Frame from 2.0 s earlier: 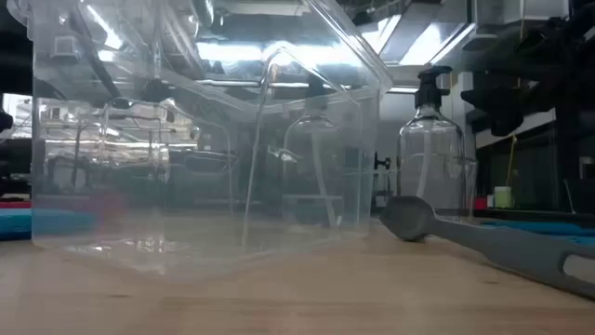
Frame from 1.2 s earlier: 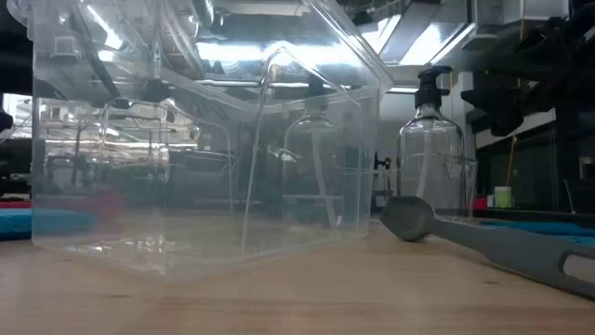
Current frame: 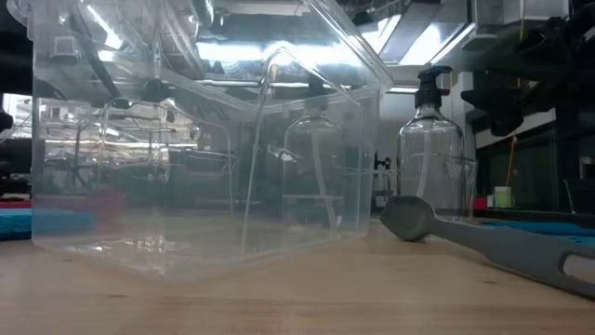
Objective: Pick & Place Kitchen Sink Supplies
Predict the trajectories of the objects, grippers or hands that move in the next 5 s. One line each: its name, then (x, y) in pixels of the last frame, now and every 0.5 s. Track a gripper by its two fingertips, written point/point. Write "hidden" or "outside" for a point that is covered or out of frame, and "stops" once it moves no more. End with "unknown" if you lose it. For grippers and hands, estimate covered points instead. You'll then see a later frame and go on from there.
robot's right gripper: (495, 55)/(470, 86) (495, 55)/(470, 86) (495, 55)/(470, 86) (495, 51)/(470, 86) (477, 50)/(462, 82) (466, 50)/(454, 81) (445, 39)/(435, 71) (469, 35)/(446, 61) (463, 83)/(441, 102) (435, 90)/(417, 108) (421, 91)/(410, 103)

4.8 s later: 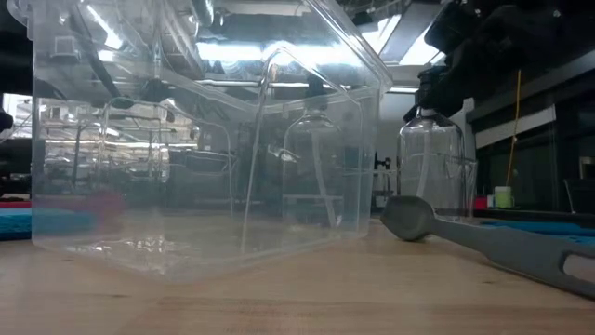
clear pump bottle with black top: (430, 154) (432, 150) (429, 124) (427, 62) (410, 15) (359, 12) (327, 38) (304, 85) (258, 141) (182, 185) (183, 188)
robot's right gripper: (423, 90)/(408, 106) (419, 92)/(411, 102) (415, 61)/(408, 72) outside/(407, 13) outside outside outside outside outside/(291, 11) outside/(306, 4) outside

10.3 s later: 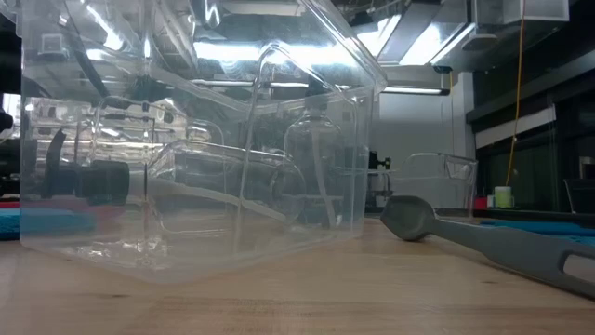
clear pump bottle with black top: hidden hidden hidden (336, 6) (307, 14) (304, 48) (310, 65) (312, 91) (311, 99) stops

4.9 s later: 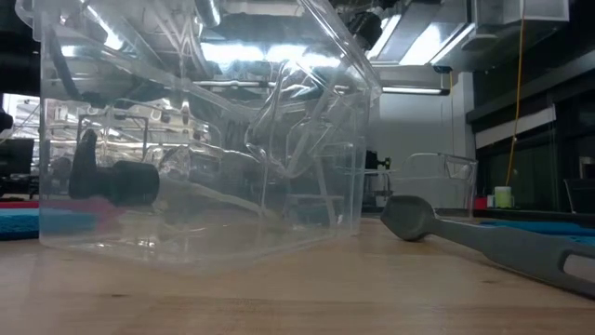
clear pump bottle with black top: (311, 99) (311, 99) (311, 99) (311, 99) (309, 94) (307, 89) (310, 97) (310, 97) (307, 94) (288, 77) (239, 62)
robot's right gripper: outside outside outside (426, 17)/(425, 17) (380, 7)/(380, 7) outside outside outside outside outside outside

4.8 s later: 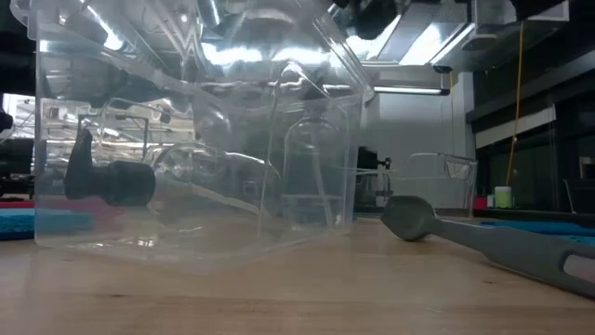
clear pump bottle with black top: (180, 189) (199, 188) (212, 188) (205, 186) (205, 186) (205, 186) (203, 186) (199, 186) (214, 188) stops
clear pump bottle with black top: (260, 58) (206, 70) (162, 83) (160, 98) (160, 98) (160, 100) (162, 110) (160, 88) (216, 110) (243, 125) (247, 129)
clear pump bottle with black top: (314, 156) (314, 156) (314, 156) (314, 156) (314, 156) (314, 156) (314, 156) (314, 156) (322, 159) stops
clear plastic bin: (193, 129) (195, 129) (197, 129) (197, 129) (197, 129) (197, 129) (197, 129) (196, 129) (215, 128) (222, 129) (222, 129)
robot's right gripper: outside outside outside outside outside outside outside outside outside outside (296, 28)/(297, 32)

